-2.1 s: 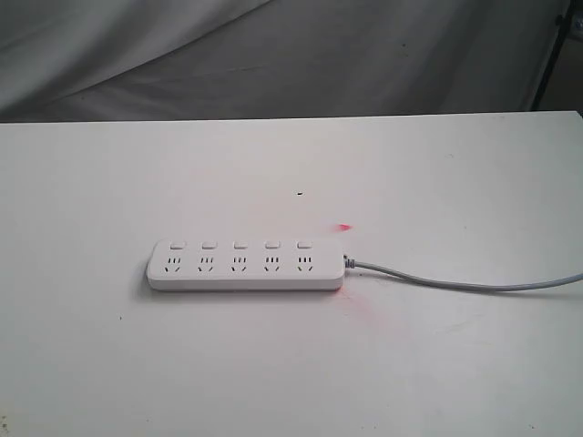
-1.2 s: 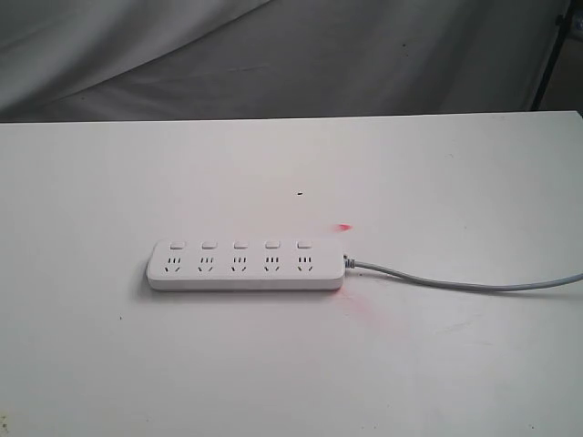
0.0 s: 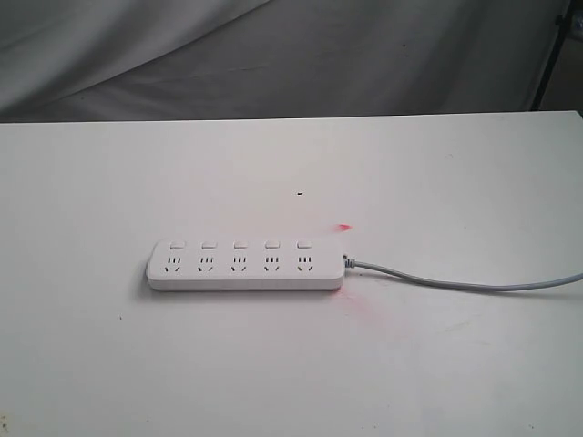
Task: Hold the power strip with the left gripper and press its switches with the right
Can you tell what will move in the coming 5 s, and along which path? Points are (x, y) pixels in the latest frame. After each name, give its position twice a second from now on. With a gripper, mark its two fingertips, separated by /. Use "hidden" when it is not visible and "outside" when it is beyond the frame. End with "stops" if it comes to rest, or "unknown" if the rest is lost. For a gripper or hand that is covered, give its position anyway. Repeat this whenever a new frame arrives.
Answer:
left gripper: outside outside (97, 231)/(96, 224) (107, 240)/(102, 212) (124, 254)/(113, 193) (140, 265)/(135, 197) (151, 277)/(151, 214) (167, 294)/(171, 232) (167, 294)/(171, 236) (167, 289)/(169, 239) (167, 289)/(169, 239)

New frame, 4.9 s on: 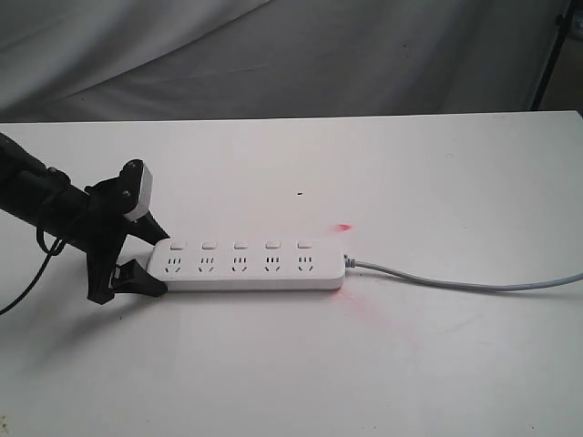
right gripper: outside outside outside outside (537, 229)/(537, 222) (401, 218)/(402, 212) (265, 207)/(266, 202) (205, 207)/(206, 202) (192, 216)/(193, 212) (179, 209)/(179, 206) (163, 229)/(164, 225)

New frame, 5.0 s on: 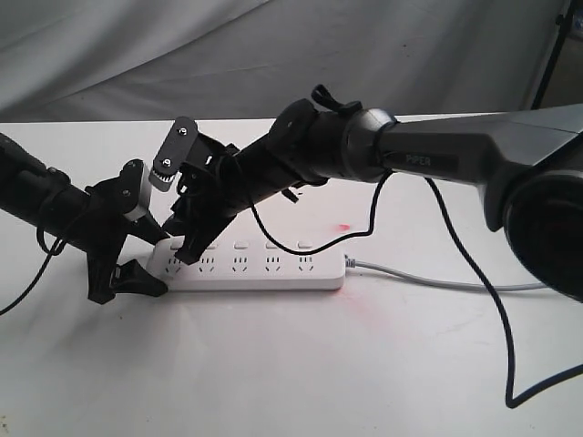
right gripper: (163, 229)/(164, 225) (166, 234)/(167, 230) (166, 236)/(167, 232) (166, 236)/(167, 233) (166, 239)/(167, 235) stops

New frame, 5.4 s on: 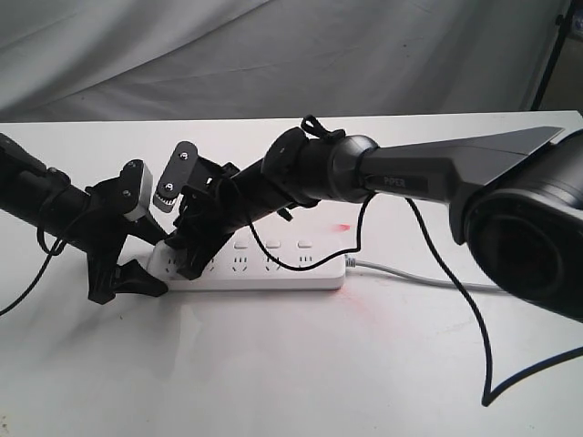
right gripper: (165, 242)/(166, 239) (177, 234)/(178, 230) (195, 231)/(196, 227) (197, 239)/(198, 235) (199, 239)/(200, 236) (199, 240)/(200, 236) (198, 240)/(199, 236) (197, 240)/(198, 237) (209, 231)/(210, 228) (221, 222)/(222, 218) (232, 236)/(233, 232)

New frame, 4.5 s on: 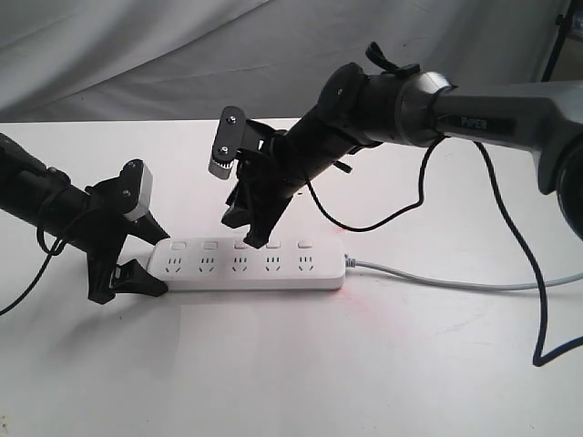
right gripper: (221, 222)/(222, 218) (232, 236)/(233, 232) (232, 238)/(232, 234) (231, 239)/(232, 235) (229, 240)/(230, 236) (230, 241)/(230, 238) (240, 219)/(241, 216) (262, 229)/(263, 226) (262, 233)/(263, 229) (262, 236)/(262, 232) (263, 239)/(264, 235)

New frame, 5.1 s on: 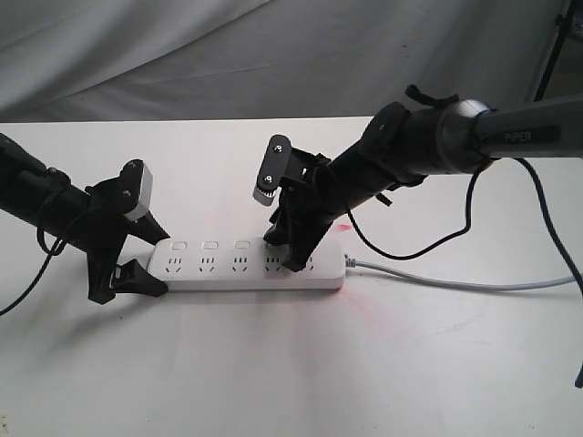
right gripper: (263, 239)/(264, 236) (264, 235)/(265, 231) (279, 215)/(280, 211) (295, 230)/(296, 226) (296, 237)/(297, 233) (294, 237)/(295, 233) (293, 237)/(294, 233) (295, 225)/(296, 222) (296, 214)/(297, 210) (340, 190)/(342, 184) (391, 156)/(396, 148)

